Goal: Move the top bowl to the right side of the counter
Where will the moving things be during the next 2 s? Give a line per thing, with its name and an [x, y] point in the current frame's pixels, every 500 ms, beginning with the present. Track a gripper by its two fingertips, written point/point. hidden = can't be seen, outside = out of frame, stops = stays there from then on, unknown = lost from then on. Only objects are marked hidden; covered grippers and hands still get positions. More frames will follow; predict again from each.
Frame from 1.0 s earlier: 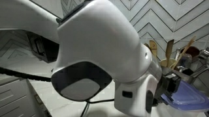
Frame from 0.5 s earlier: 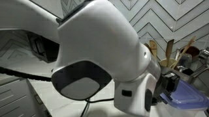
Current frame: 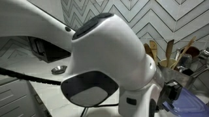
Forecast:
plastic bowl with blue lid: [186, 106] [185, 115] [184, 113] stops
gripper: [167, 109]/[171, 107] outside outside outside/[174, 104] [135, 112]/[148, 92]

